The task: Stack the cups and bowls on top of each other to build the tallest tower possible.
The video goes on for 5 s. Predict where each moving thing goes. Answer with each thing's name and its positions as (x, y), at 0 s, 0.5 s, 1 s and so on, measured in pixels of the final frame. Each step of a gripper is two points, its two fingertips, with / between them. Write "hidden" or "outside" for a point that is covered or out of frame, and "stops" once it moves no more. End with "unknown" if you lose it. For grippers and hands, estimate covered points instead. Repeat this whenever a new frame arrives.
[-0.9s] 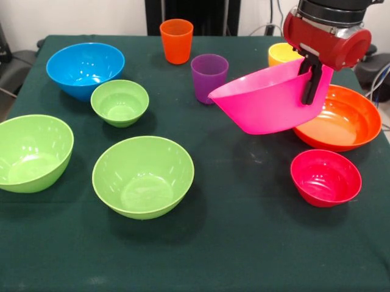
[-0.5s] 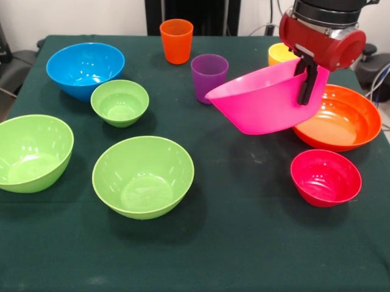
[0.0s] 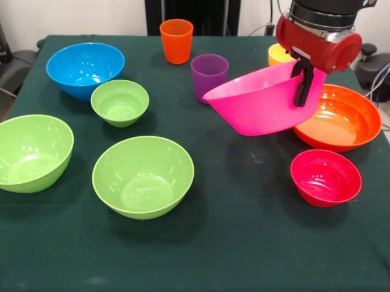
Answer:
large pink bowl: (267, 97) (261, 105) (271, 128) (276, 153) (264, 170) (257, 176) (258, 178) (260, 178) (258, 178) (258, 180) (258, 185)
small red bowl: (325, 178) (325, 178) (325, 178) (327, 176) (331, 175) (331, 175) (333, 175) (333, 175) (335, 175) stops
robot gripper: (299, 106)/(289, 93) (293, 116)/(283, 102) (308, 141)/(298, 126) (329, 176)/(315, 161) (319, 195)/(304, 181) (311, 201)/(297, 187) (307, 200)/(294, 184) (316, 200)/(301, 186) (310, 201)/(296, 186) (310, 204)/(296, 189) (311, 210)/(297, 194)

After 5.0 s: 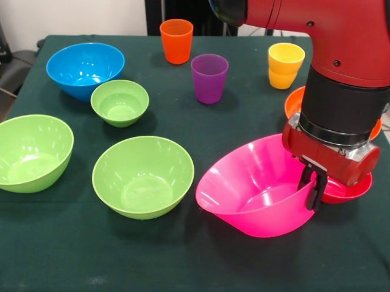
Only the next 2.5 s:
large pink bowl: (258, 185) (258, 189) (254, 189) (249, 190) (242, 191) (240, 192)
robot gripper: (311, 210)/(297, 194) (305, 214)/(291, 197) (296, 216)/(282, 199) (286, 216)/(272, 199) (265, 221)/(252, 203) (260, 222)/(247, 204)

